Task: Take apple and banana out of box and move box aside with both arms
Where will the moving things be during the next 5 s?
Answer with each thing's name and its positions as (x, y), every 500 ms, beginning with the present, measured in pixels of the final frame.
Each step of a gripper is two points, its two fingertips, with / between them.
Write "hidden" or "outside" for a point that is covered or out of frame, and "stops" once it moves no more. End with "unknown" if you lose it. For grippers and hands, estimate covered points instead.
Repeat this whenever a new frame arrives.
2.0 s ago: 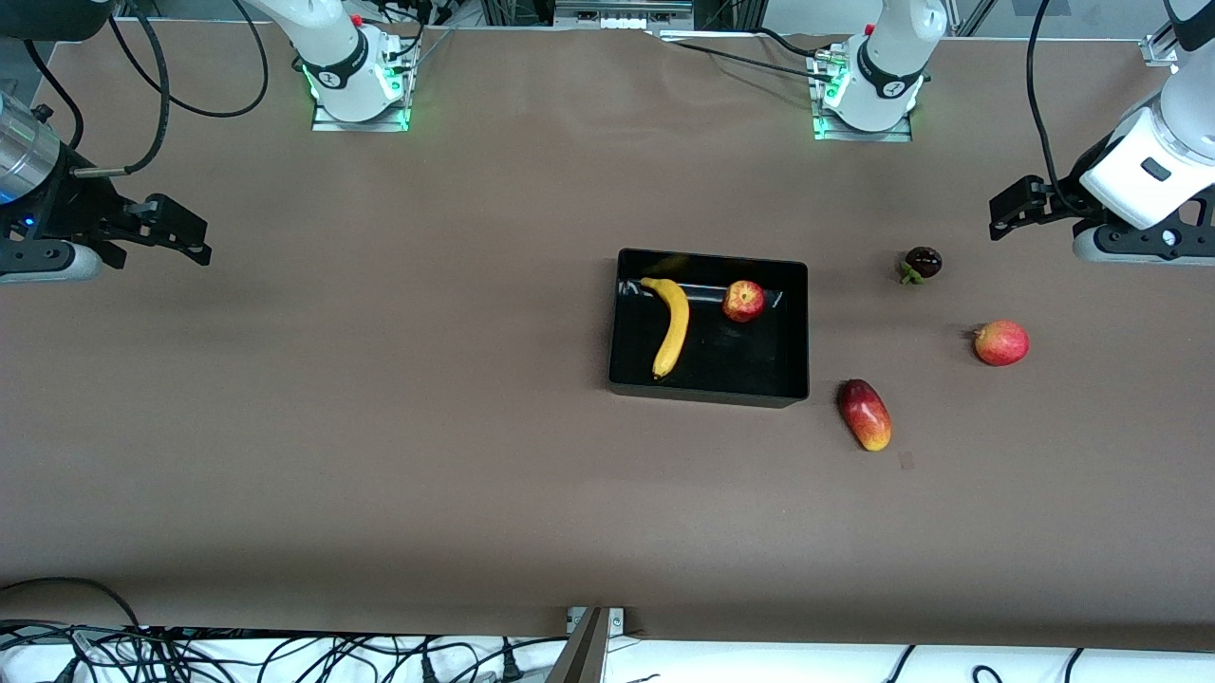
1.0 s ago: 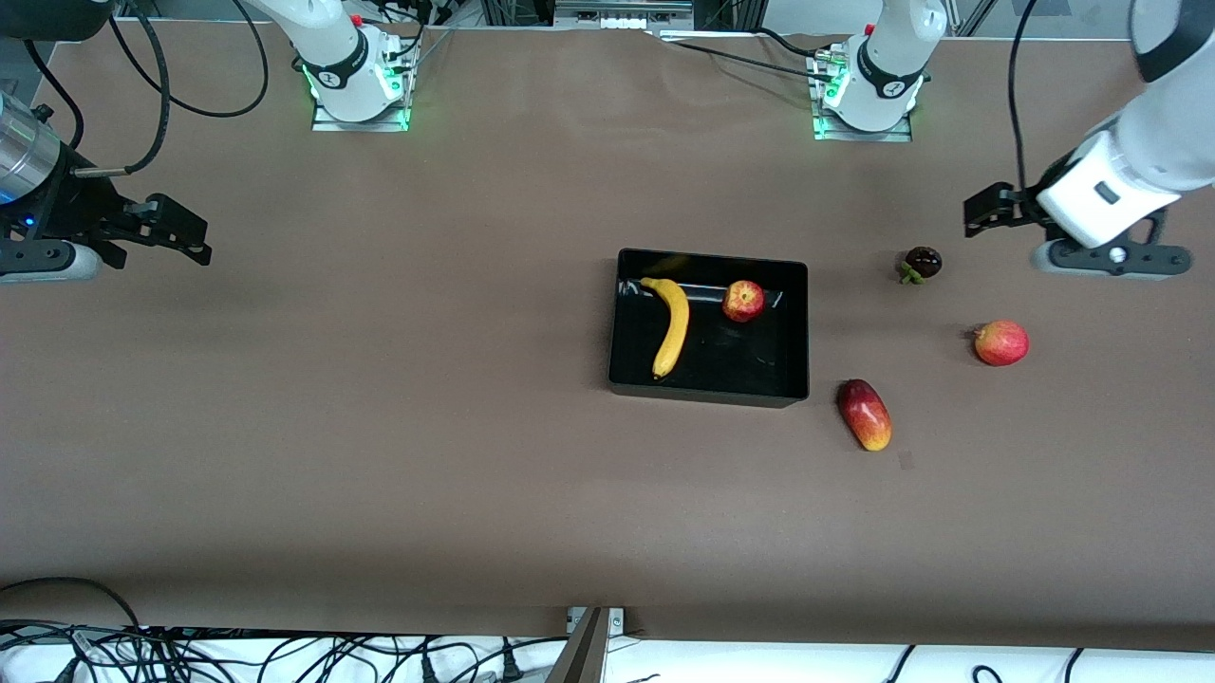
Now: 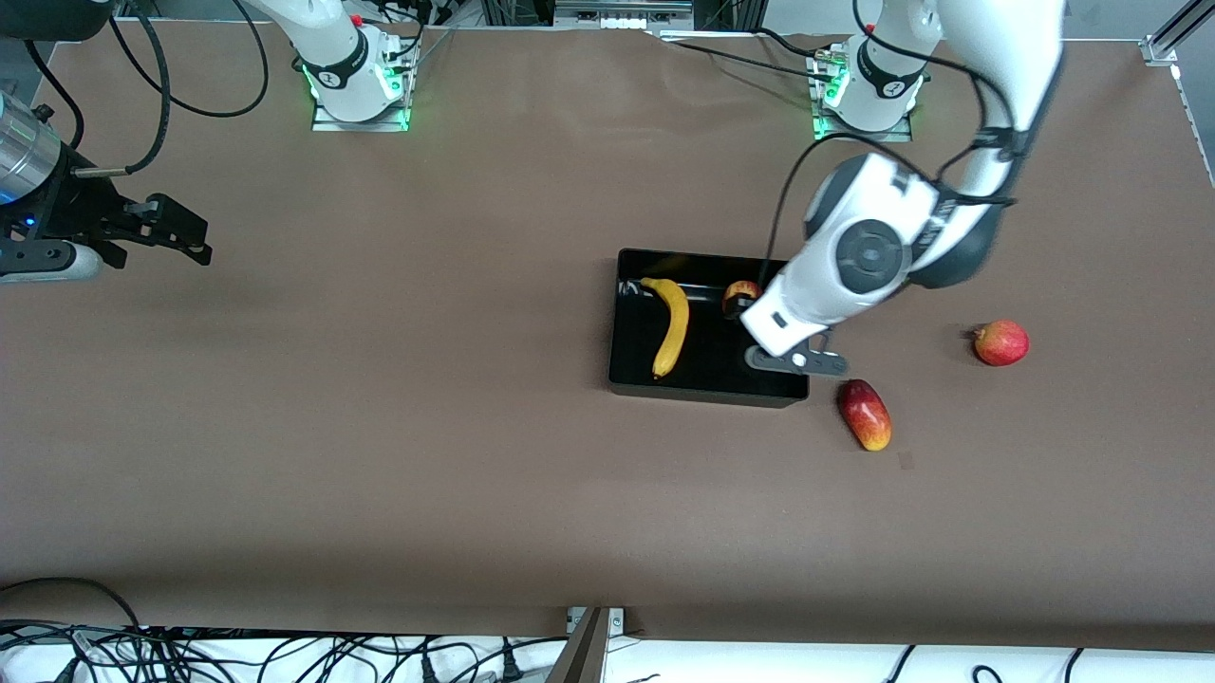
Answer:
red apple: (744, 300) hidden hidden (784, 305) (859, 310) (862, 302) stops
robot's left gripper: (739, 318)/(795, 324) (716, 297)/(765, 303) (717, 294)/(757, 300) (732, 305)/(767, 308) (847, 299)/(884, 306) (848, 291)/(880, 301) (842, 291)/(884, 304) (822, 312)/(876, 327) (675, 305)/(729, 308) (653, 318)/(702, 322) (652, 320)/(692, 324)

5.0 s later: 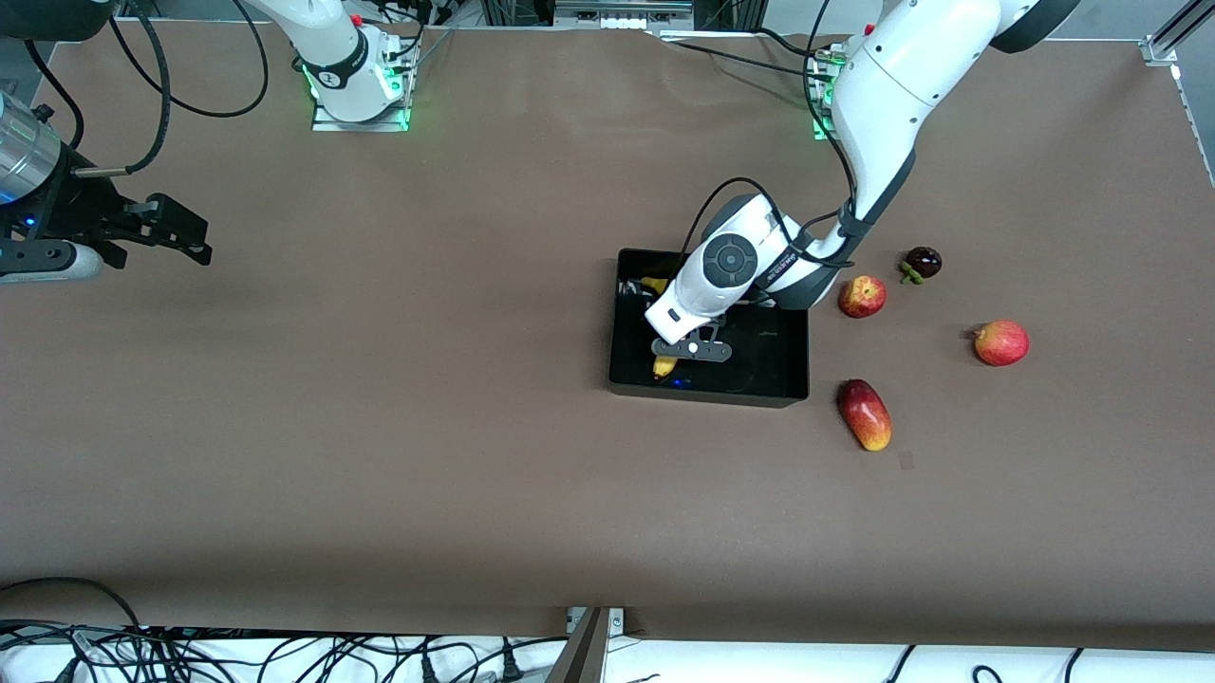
yellow banana: (670, 324) (674, 323) (714, 329) (834, 353) (920, 380) (937, 390) stops
black box: (710, 328) (710, 328) (710, 328) (710, 328) (710, 328) (710, 328) (710, 328) (710, 328) (701, 330) (622, 356) (484, 383)
robot's left gripper: (652, 320)/(692, 324) (670, 320)/(688, 321) (693, 318)/(712, 319) (831, 350)/(852, 354) (929, 374)/(950, 378) (926, 390)/(945, 395) (934, 392)/(953, 397) (926, 391)/(978, 407) (957, 345)/(1025, 366) (1016, 300)/(1096, 318) (1023, 290)/(1102, 296)
robot's right gripper: (127, 261)/(205, 258) (127, 261)/(205, 258) (127, 261)/(205, 258) (150, 267)/(228, 261) (265, 279)/(333, 266) (468, 303)/(528, 300) (587, 313)/(639, 316) (603, 312)/(632, 314) (604, 315)/(607, 315) (530, 337)/(533, 338) (362, 376)/(365, 375)

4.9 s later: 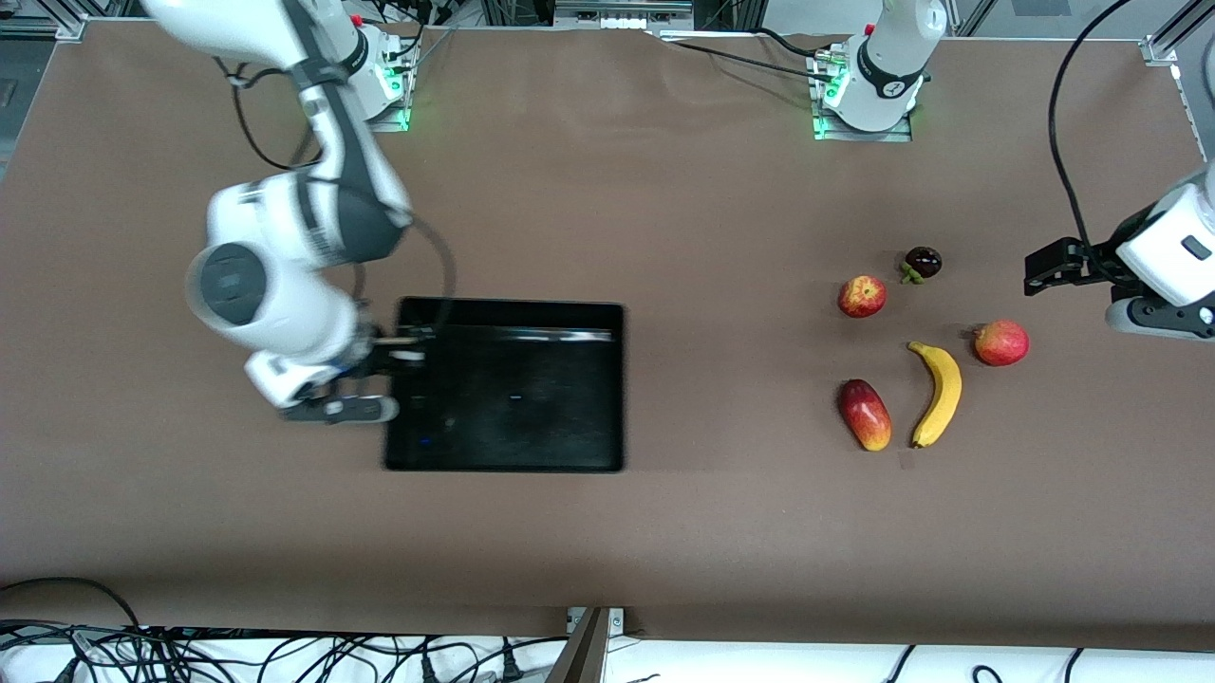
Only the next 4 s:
black box: (507, 385) (387, 373) (340, 363) (335, 355) stops
robot's left gripper: (1028, 288)/(1108, 296) (1015, 275)/(1093, 276) (1014, 259)/(1091, 259) (1009, 244)/(1087, 244) (1008, 244)/(1086, 244) (1006, 244)/(1084, 244) stops
robot's right gripper: (394, 373)/(398, 373) (259, 368)/(262, 368) (224, 353)/(227, 353) (241, 335)/(244, 335) (237, 335)/(249, 336) (191, 349)/(242, 345) (155, 298)/(222, 292) (129, 228)/(202, 222) (144, 227)/(218, 218)

